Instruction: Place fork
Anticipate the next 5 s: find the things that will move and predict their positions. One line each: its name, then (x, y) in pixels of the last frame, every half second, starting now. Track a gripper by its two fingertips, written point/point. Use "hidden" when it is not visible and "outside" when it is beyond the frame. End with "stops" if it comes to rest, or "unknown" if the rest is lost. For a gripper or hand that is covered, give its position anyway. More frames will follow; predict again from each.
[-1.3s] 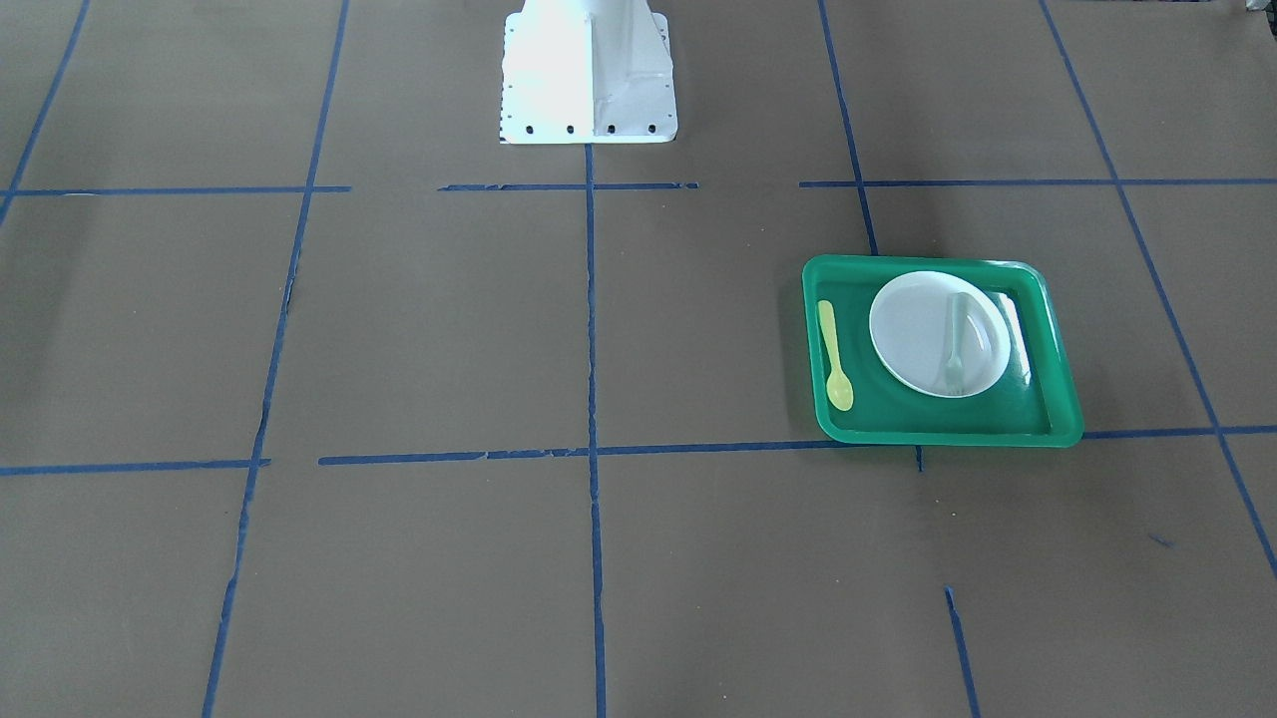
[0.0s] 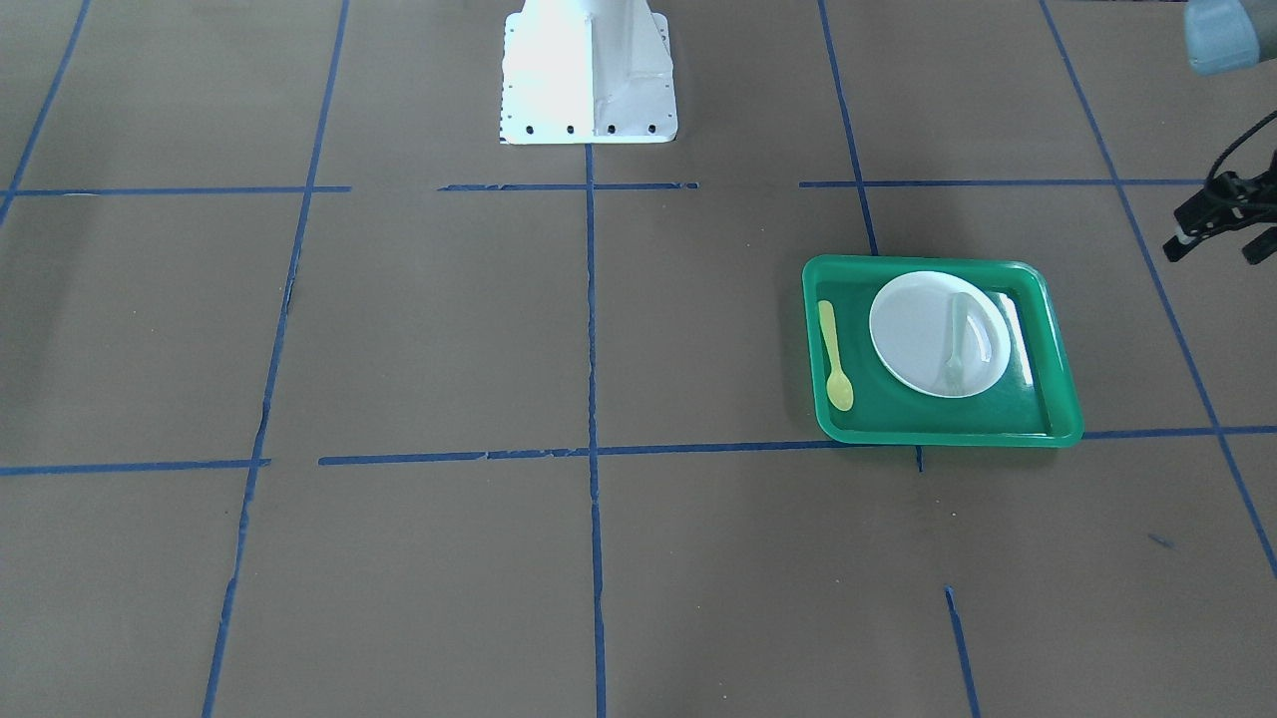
pale translucent plastic fork: (956, 341) (956, 341) (956, 341) (956, 341) (956, 341) (955, 341) (953, 342) (960, 343) (984, 342) (1008, 341) (1017, 346)
robot's left gripper: (1246, 261)/(1173, 256) (1138, 290)/(1065, 283) (1054, 322)/(983, 309) (1011, 350)/(942, 337) (997, 358)/(932, 348) (981, 359)/(924, 350) (966, 355)/(917, 347) (955, 354)/(930, 350) (946, 344)/(936, 342) (990, 329)/(979, 328) (1031, 343)/(1020, 342)

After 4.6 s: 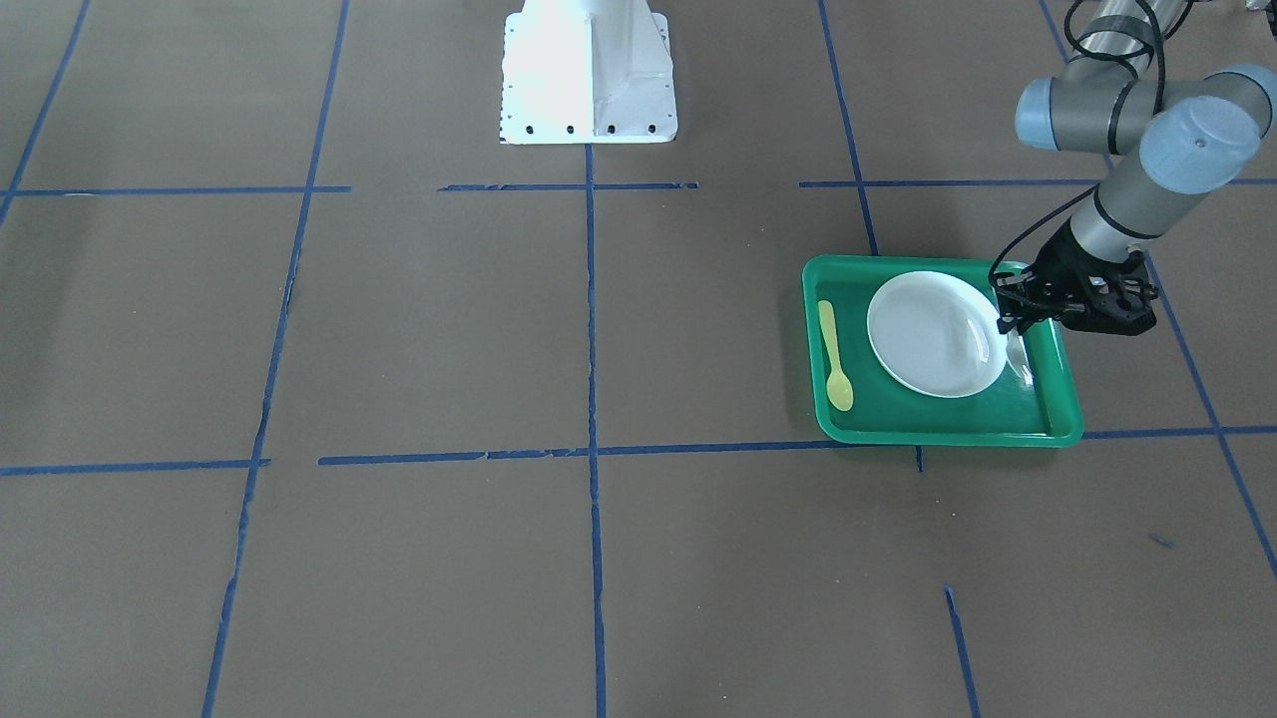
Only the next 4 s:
robot's left gripper: (1010, 335)/(999, 334) (1032, 344)/(1021, 344) (1037, 347)/(1015, 346) (1096, 342)/(1027, 337) (1251, 331)/(1165, 308) outside outside outside outside

